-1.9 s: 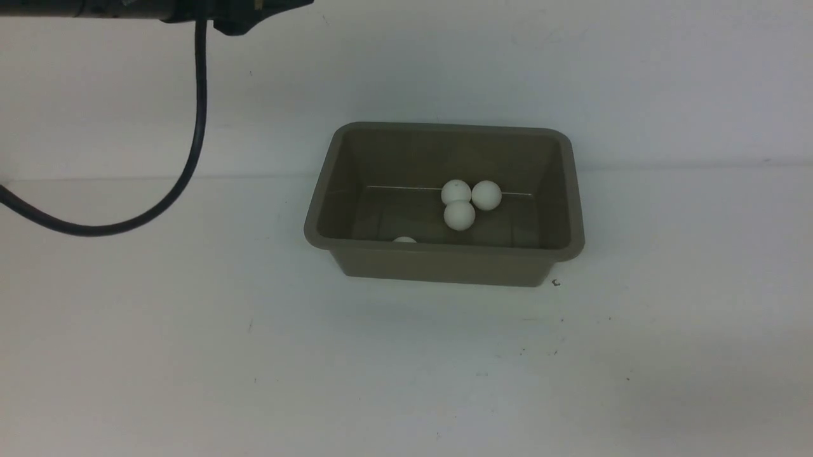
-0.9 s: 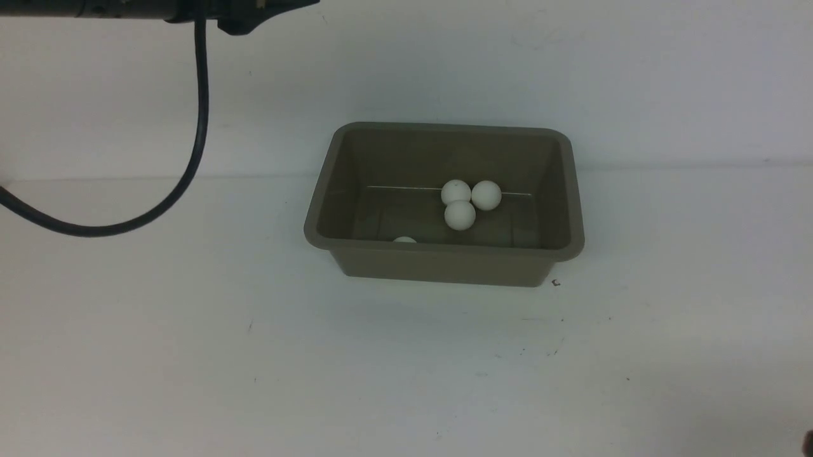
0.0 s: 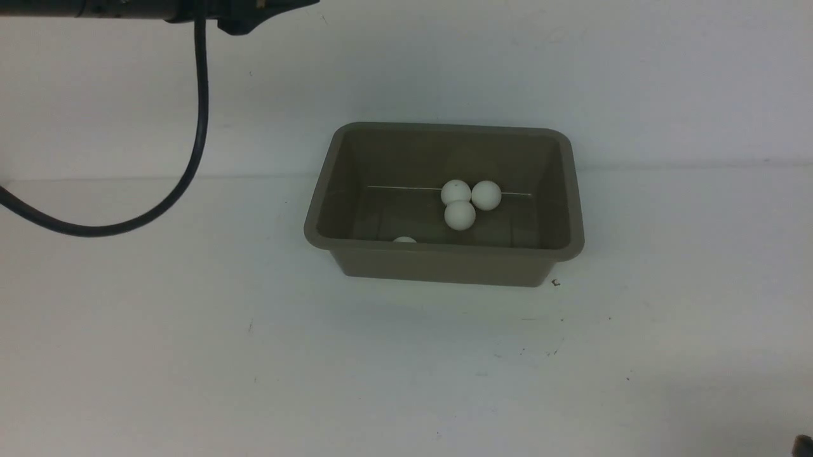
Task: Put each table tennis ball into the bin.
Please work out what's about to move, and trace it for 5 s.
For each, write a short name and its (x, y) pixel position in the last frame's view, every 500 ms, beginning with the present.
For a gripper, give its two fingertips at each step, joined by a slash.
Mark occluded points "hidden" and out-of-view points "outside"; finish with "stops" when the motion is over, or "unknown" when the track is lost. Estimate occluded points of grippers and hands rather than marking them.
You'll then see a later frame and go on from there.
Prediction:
robot's left gripper: outside outside outside outside outside outside outside/(7, 175) (27, 390)/(84, 401) outside/(50, 446) outside outside

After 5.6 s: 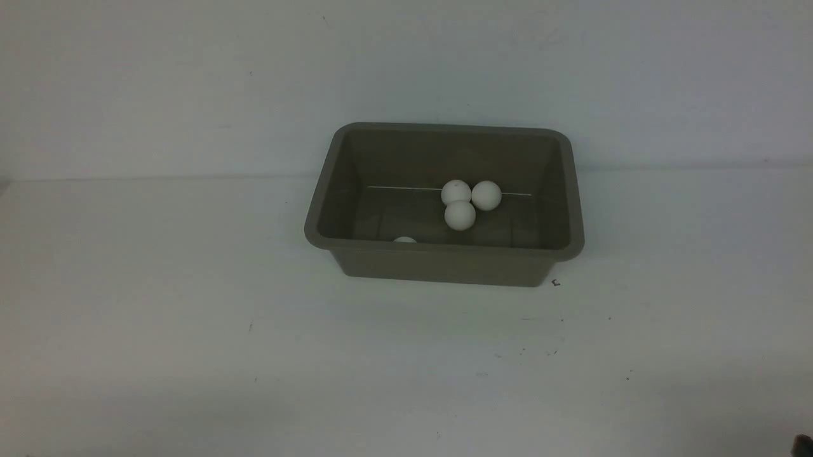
robot's right gripper: (809, 452)/outside (809, 452)/outside (809, 452)/outside (809, 452)/outside (809, 452)/outside (809, 451)/outside outside outside stops

